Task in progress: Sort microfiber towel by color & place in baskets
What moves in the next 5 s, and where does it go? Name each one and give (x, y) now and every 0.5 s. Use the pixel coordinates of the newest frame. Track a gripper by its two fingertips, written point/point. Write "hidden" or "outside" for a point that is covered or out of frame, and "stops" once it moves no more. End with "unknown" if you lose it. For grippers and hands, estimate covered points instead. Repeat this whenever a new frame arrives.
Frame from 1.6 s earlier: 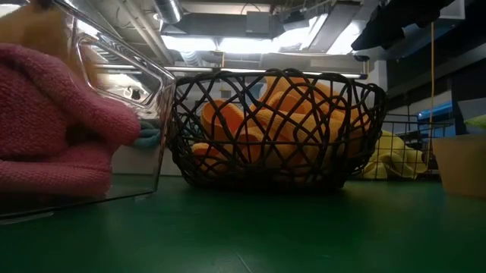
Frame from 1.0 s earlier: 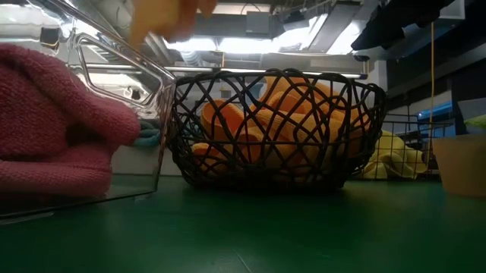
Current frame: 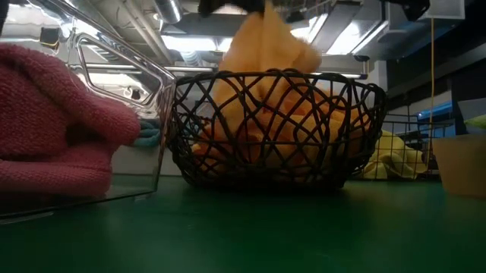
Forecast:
orange towel: (260, 82) (258, 92) (257, 100) stops
robot's left gripper: (264, 13)/(264, 13) (256, 68)/(259, 66) (239, 39)/(246, 26) outside outside outside outside outside outside outside outside
robot's right gripper: outside/(378, 4) (392, 18)/(381, 33) (391, 20)/(380, 36) (396, 18)/(383, 34) (399, 16)/(384, 33) (405, 12)/(388, 30) (405, 12)/(388, 30) (405, 12)/(388, 30) (405, 16)/(388, 33) (405, 13)/(388, 30) (404, 10)/(387, 28)

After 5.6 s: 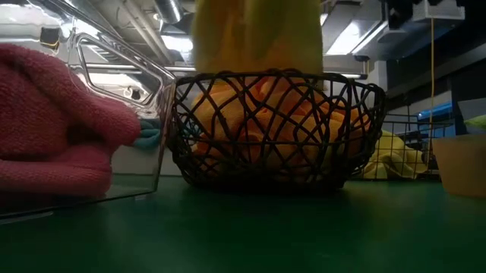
yellow towel: (258, 38) (278, 29) (322, 30) (324, 32) (335, 35) (361, 38) (387, 42) (373, 68) (363, 107) (364, 129) (366, 134)
robot's left gripper: outside outside outside outside outside outside outside (154, 25)/(152, 21) (155, 57)/(152, 54) (165, 48)/(162, 45) (155, 78)/(153, 76)
robot's right gripper: outside outside outside outside outside outside outside (365, 25)/(365, 25) (353, 70)/(353, 70) (346, 103)/(347, 103) (347, 109)/(348, 109)

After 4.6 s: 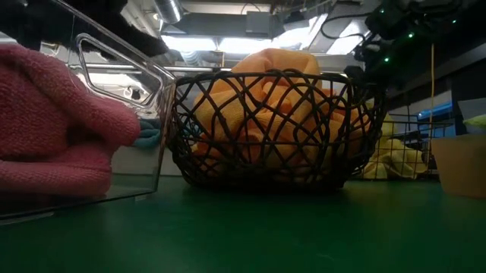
robot's left gripper: (168, 47)/(165, 44) (151, 81)/(148, 79) (142, 72)/(138, 70) (136, 54)/(133, 52) (126, 41)/(122, 39) (126, 46)/(123, 44) (126, 65)/(123, 62) (127, 66)/(123, 64) (127, 66)/(123, 64) (127, 66)/(123, 64) (121, 61)/(117, 58)
robot's right gripper: (346, 106)/(346, 106) (347, 109)/(348, 109) (349, 111)/(349, 111) (349, 111)/(349, 111) (350, 112)/(350, 112) (350, 112)/(351, 112) (348, 112)/(353, 112) (342, 105)/(350, 106) (348, 63)/(354, 68) (365, 29)/(365, 42) (362, 65)/(358, 78)

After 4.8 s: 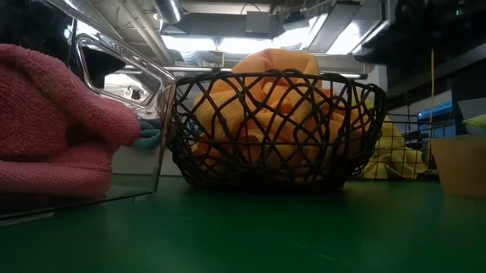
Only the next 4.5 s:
robot's right gripper: (358, 48)/(356, 60) (365, 88)/(362, 99) (373, 106)/(368, 115) (378, 89)/(371, 98) (387, 71)/(377, 80) stops

